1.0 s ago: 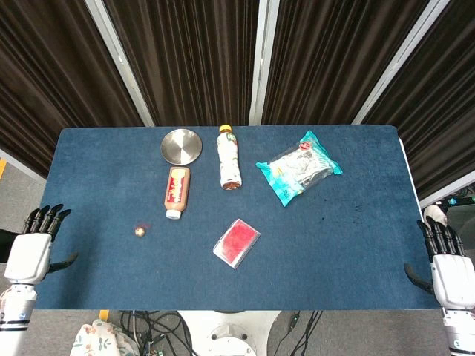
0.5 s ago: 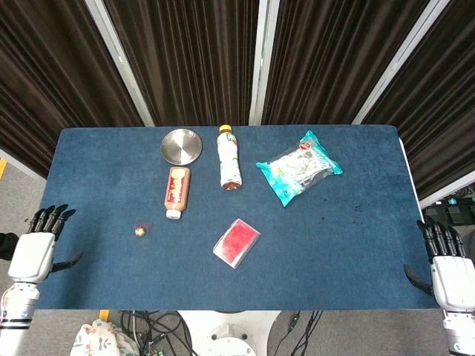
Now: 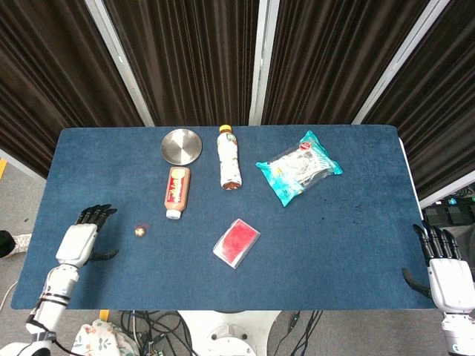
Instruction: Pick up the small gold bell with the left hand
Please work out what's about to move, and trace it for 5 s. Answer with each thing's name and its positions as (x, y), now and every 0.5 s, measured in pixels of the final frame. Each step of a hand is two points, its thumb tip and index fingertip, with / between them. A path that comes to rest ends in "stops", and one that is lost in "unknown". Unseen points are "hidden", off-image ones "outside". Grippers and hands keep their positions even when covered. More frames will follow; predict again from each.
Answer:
small gold bell: (140, 231) (140, 231) (140, 231) (140, 231) (140, 231) (140, 231) (140, 232) (140, 232) (140, 229) (137, 220) (135, 219)
left robot hand: (118, 250)/(117, 210) (132, 246)/(133, 214) (137, 240)/(140, 218) (137, 237)/(138, 225) (137, 235)/(138, 226) (138, 234)/(137, 227) (139, 233)/(139, 225) (139, 232)/(138, 225) (139, 231)/(137, 226) (136, 222)/(134, 218) (134, 221)/(133, 216)

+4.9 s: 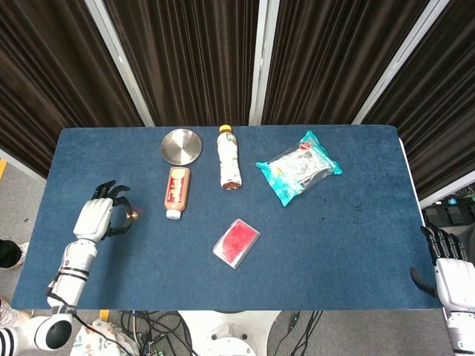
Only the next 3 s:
small gold bell: (133, 216) (145, 230) (138, 228) (148, 229) stops
left robot hand: (132, 218)/(131, 214) (142, 231)/(141, 227) (134, 229)/(134, 225) (145, 230)/(145, 226) (148, 231)/(147, 227) (148, 233)/(150, 216) (117, 236)/(118, 203)

